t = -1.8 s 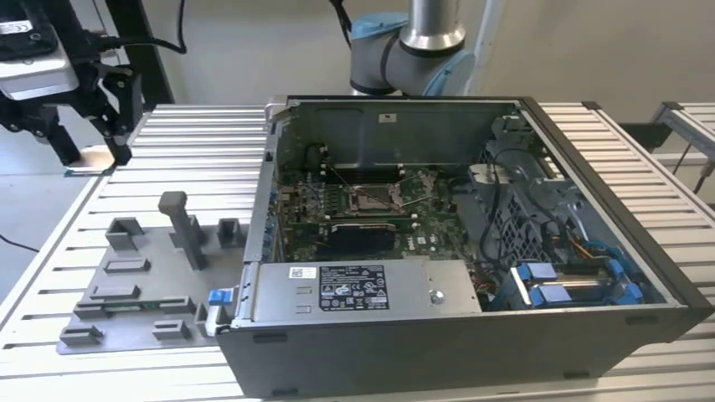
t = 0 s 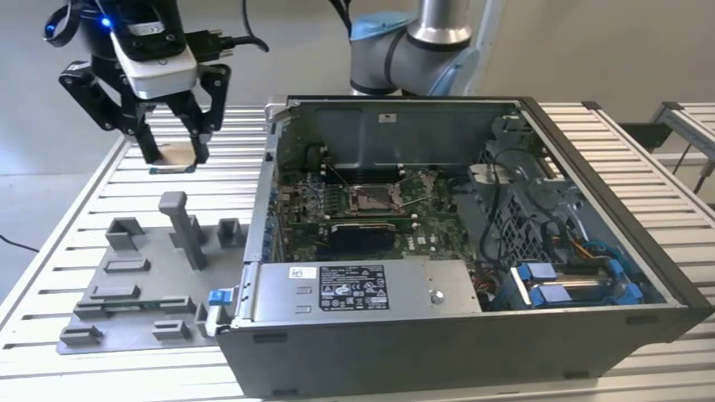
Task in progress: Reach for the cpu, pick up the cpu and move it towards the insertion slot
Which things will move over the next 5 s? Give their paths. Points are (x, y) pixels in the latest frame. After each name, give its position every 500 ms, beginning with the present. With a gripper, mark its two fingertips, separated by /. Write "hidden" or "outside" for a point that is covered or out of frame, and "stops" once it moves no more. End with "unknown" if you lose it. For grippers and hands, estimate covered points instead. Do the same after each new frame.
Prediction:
square cpu chip: (173, 157) (196, 157) (218, 156) (240, 156) (263, 155) (283, 155) (302, 154) (322, 154) (345, 153) (368, 151) (384, 149)
gripper: (186, 161)/(186, 161) (208, 161)/(208, 161) (230, 161)/(230, 161) (251, 161)/(251, 161) (272, 161)/(272, 161) (292, 161)/(292, 161) (309, 161)/(309, 161) (329, 161)/(329, 161) (349, 161)/(349, 161) (369, 161)/(369, 161) (386, 159)/(386, 159)

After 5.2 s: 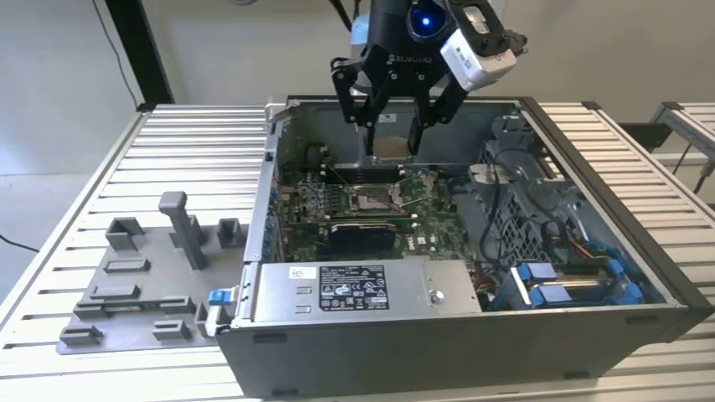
square cpu chip: (391, 148) (392, 146) (393, 144) (394, 141) (395, 139) (395, 137) (394, 135) (393, 135) stops
gripper: (391, 159)/(391, 159) (398, 157)/(398, 157) (399, 155)/(399, 155) (398, 151)/(398, 151) (397, 148)/(397, 148) (396, 145)/(396, 145) (396, 143)/(396, 143) (395, 143)/(395, 143) (394, 143)/(394, 143) (393, 142)/(393, 142) (392, 138)/(392, 138)

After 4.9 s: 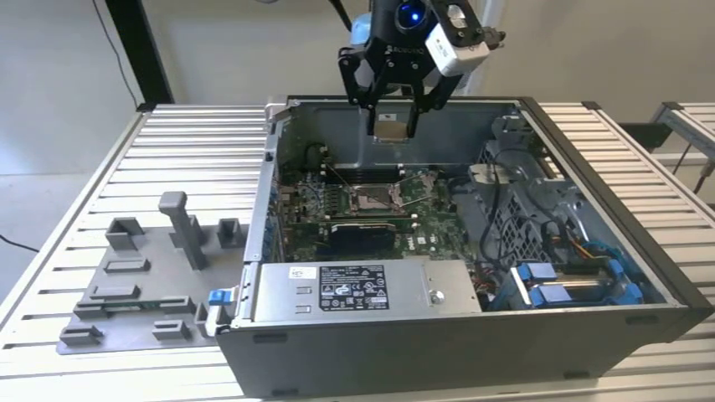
square cpu chip: (390, 132) (389, 127) (389, 122) (389, 117) (388, 115) (387, 113) (386, 112) stops
gripper: (392, 139)/(392, 139) (391, 134)/(391, 134) (390, 128)/(390, 128) (389, 123)/(389, 123) (389, 119)/(389, 119) (388, 117)/(388, 117) (387, 117)/(387, 117) (387, 117)/(387, 117) stops

